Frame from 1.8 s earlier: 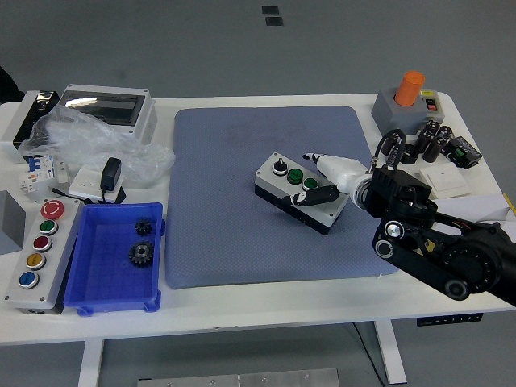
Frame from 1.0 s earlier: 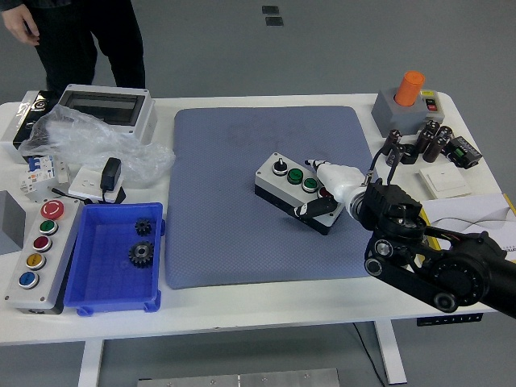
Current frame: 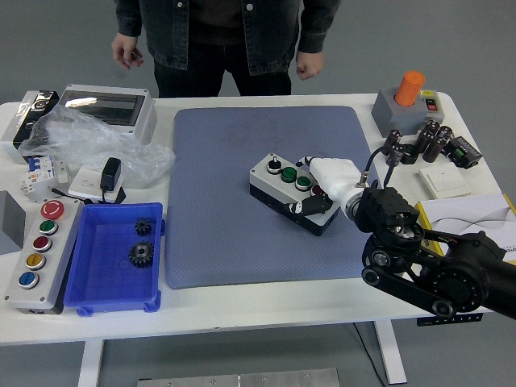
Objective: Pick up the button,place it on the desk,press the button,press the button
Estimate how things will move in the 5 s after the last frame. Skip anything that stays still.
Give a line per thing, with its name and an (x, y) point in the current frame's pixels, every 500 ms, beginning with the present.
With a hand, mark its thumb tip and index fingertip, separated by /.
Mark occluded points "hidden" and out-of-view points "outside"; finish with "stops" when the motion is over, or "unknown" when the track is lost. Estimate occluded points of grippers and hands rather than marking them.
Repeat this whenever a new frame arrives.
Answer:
grey four-button control box: (295, 194) (287, 198) (279, 200) (271, 202) (258, 207) (252, 207) (252, 207) (252, 207) (252, 207) (252, 207) (248, 214)
white and black robot hand: (284, 208)/(298, 164) (278, 211)/(287, 170) (272, 210)/(278, 174) (267, 204)/(274, 176) (269, 190)/(277, 180) (276, 181)/(281, 177) (261, 205)/(265, 154) (244, 223)/(252, 162) (242, 225)/(251, 168) (252, 228)/(254, 178) (248, 236)/(250, 186)
human hand on the left: (129, 63)/(138, 65) (156, 78)/(157, 81) (169, 86)/(167, 90) (165, 81)/(164, 85) (168, 78)/(166, 82) (161, 72)/(162, 76) (165, 74)/(166, 78) (167, 78)/(167, 82) stops
human hand on the right: (299, 73)/(303, 78) (308, 73)/(312, 78) (309, 75)/(313, 79) (303, 77)/(307, 82) (303, 78)/(307, 83) (322, 68)/(327, 75) (308, 76)/(313, 82) (301, 79)/(305, 84) stops

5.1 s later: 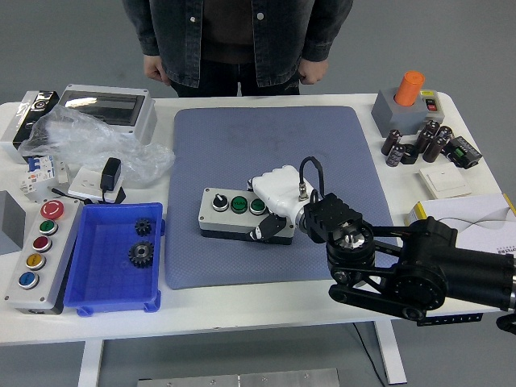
grey four-button control box: (248, 216) (244, 206) (264, 195) (268, 201) (271, 201) stops
white and black robot hand: (247, 238)/(248, 188) (248, 227)/(241, 175) (268, 215)/(260, 167) (272, 220)/(264, 173) (274, 222)/(266, 174) (276, 221)/(268, 173) (276, 215)/(262, 168) (268, 210)/(259, 159) (279, 201)/(274, 144) (293, 196)/(285, 150) (304, 197)/(290, 173)
human hand on the left: (166, 81)/(166, 85) (166, 81)/(166, 85) (167, 80)/(167, 84) (167, 80)/(167, 84) (169, 48)/(159, 50) outside outside outside outside outside outside

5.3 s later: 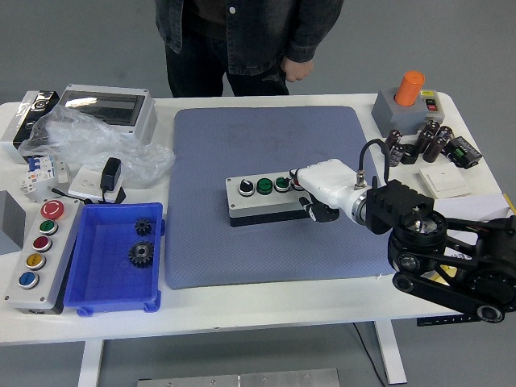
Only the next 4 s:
white and black robot hand: (301, 199)/(292, 176) (300, 199)/(291, 176) (297, 143)/(280, 119) (277, 169)/(281, 112) (274, 179)/(285, 113) (276, 187)/(286, 122) (282, 173)/(295, 106) (328, 116)/(354, 55) (385, 73)/(417, 20)
human hand on the right: (285, 74)/(290, 81) (196, 56)/(202, 62) outside outside outside outside outside outside outside

